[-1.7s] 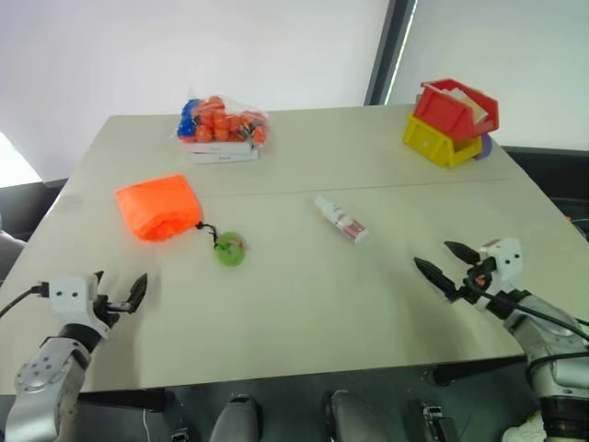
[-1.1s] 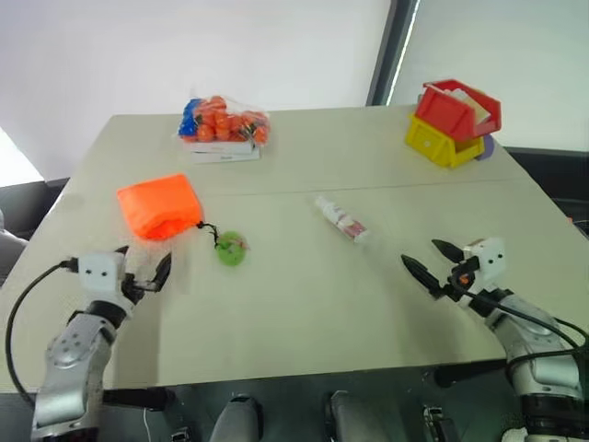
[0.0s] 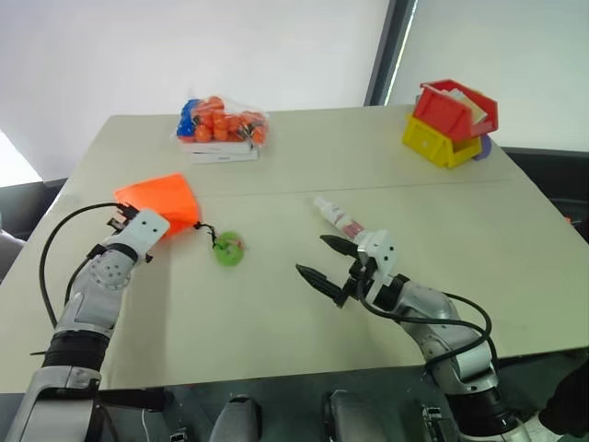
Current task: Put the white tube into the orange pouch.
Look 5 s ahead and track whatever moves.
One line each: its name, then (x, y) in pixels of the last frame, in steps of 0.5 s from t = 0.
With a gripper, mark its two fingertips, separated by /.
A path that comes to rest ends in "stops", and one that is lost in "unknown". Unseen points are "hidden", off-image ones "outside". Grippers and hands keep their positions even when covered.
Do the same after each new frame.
orange drawstring pouch: (159, 205) (164, 210) (169, 215) (173, 219) (200, 227) (223, 235) (227, 240) (230, 244) (237, 248) (236, 255) (230, 262)
white tube with pink label: (341, 220) (341, 219) (341, 218) (341, 218) (314, 244) (294, 256) (274, 252) (264, 251) (259, 255) (251, 262) (245, 268)
green fuzzy ring charm: (230, 249) (230, 249) (230, 249) (230, 249) (242, 253) (255, 259) (264, 265) (269, 268) (279, 270) (283, 270) (283, 270)
left gripper: (156, 215)/(165, 224) (164, 219)/(170, 226) (171, 224)/(176, 229) (177, 228)/(180, 231) (218, 227)/(221, 230) (248, 230)/(250, 233) (254, 240)/(257, 243) (260, 256)/(263, 258) (265, 268)/(268, 271) (251, 270)/(254, 273) (227, 267)/(232, 273)
right gripper: (295, 264)/(320, 236) (312, 252)/(334, 231) (328, 240)/(347, 227) (341, 230)/(359, 225) (320, 260)/(335, 248) (301, 272)/(316, 257) (279, 267)/(293, 251) (268, 266)/(281, 248) (263, 267)/(274, 246) (269, 278)/(283, 250) (279, 290)/(298, 258)

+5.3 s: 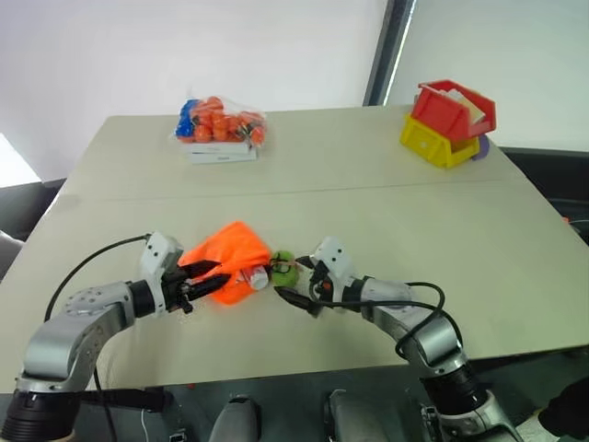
orange drawstring pouch: (228, 262) (229, 262) (234, 262) (240, 263) stops
green fuzzy ring charm: (283, 269) (289, 264) (316, 239) (347, 212) (352, 202) (342, 204) (339, 205) (341, 206) (351, 208) stops
left gripper: (221, 262)/(231, 275) (213, 234)/(231, 247) (222, 221)/(241, 236) (244, 217)/(265, 240) (284, 230)/(297, 263) (297, 239)/(304, 269) (300, 247)/(302, 270) (299, 246)/(301, 268) (299, 245)/(300, 267) (301, 257)/(302, 262) (301, 251)/(303, 256)
right gripper: (274, 287)/(294, 260) (287, 282)/(301, 261) (318, 255)/(325, 248) (350, 231)/(361, 224) (353, 221)/(365, 214) (344, 225)/(357, 216) (342, 226)/(355, 218) (343, 228)/(356, 219) (352, 229)/(365, 220) stops

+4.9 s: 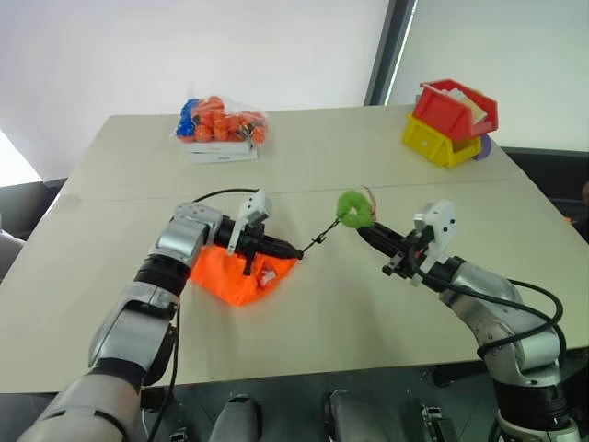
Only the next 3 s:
orange drawstring pouch: (240, 264) (239, 266) (240, 266) (241, 267) (242, 267) (231, 266) (228, 264)
white tube with pink label: (254, 267) (254, 268) (255, 269) (256, 269) (257, 269) (241, 271) (237, 271)
green fuzzy ring charm: (355, 209) (355, 209) (351, 210) (349, 210) (348, 211) (371, 209) (366, 212)
left gripper: (302, 252)/(303, 256) (299, 247)/(303, 257) (301, 244)/(304, 269) (302, 252)/(304, 267) (303, 260)/(304, 265) (282, 274)/(281, 280) (276, 274)/(276, 292)
right gripper: (357, 229)/(370, 221) (356, 229)/(369, 221) (352, 230)/(365, 222) (351, 231)/(364, 223) (350, 231)/(363, 224) (379, 221)/(388, 214) (383, 225)/(395, 218)

